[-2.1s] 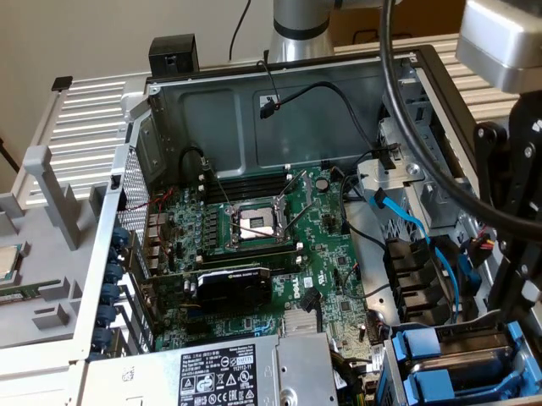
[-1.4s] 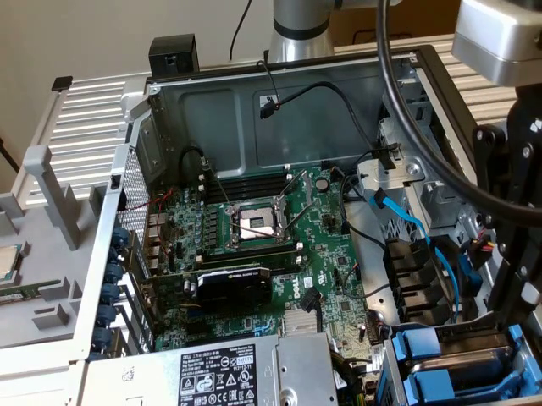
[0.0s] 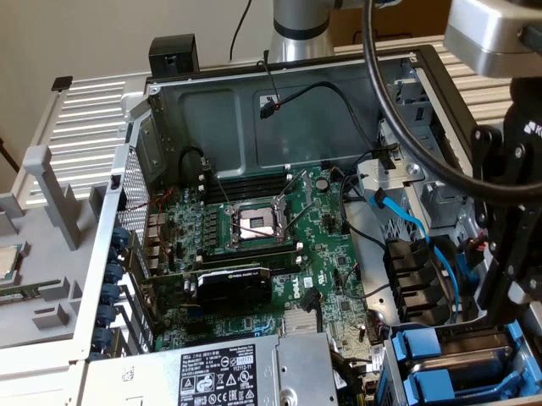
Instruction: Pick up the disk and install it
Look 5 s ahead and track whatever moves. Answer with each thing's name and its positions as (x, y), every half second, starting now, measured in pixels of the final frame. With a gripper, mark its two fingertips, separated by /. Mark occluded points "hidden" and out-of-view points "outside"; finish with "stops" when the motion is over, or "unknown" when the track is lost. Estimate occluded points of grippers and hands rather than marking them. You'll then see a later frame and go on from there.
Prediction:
black robot gripper: (480, 310)/(490, 321) (478, 307)/(488, 318) (476, 301)/(486, 312) (473, 295)/(483, 306) (472, 290)/(482, 301) (472, 287)/(482, 298) (473, 285)/(483, 296) (474, 284)/(484, 295) (474, 283)/(484, 295) (473, 283)/(483, 295) (469, 284)/(478, 294)

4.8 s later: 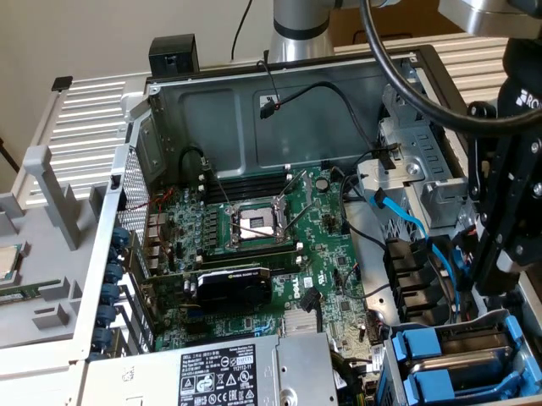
black robot gripper: (473, 283)/(482, 294) (465, 285)/(473, 294) (459, 286)/(467, 294) (457, 285)/(465, 294) (455, 285)/(463, 294) (453, 284)/(462, 294) (451, 283)/(460, 293) (454, 284)/(463, 296) (456, 286)/(465, 299) (456, 291)/(466, 305) (456, 294)/(466, 308)

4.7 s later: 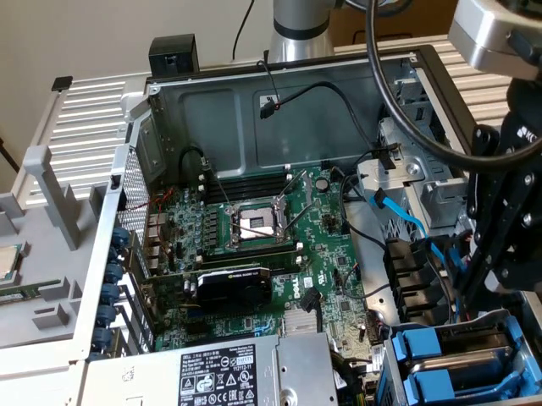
black robot gripper: (456, 293)/(466, 307) (456, 295)/(466, 309) (456, 297)/(466, 311) (456, 299)/(466, 314) (457, 301)/(467, 316) (457, 302)/(467, 317) (457, 303)/(467, 318) (457, 304)/(467, 319) stops

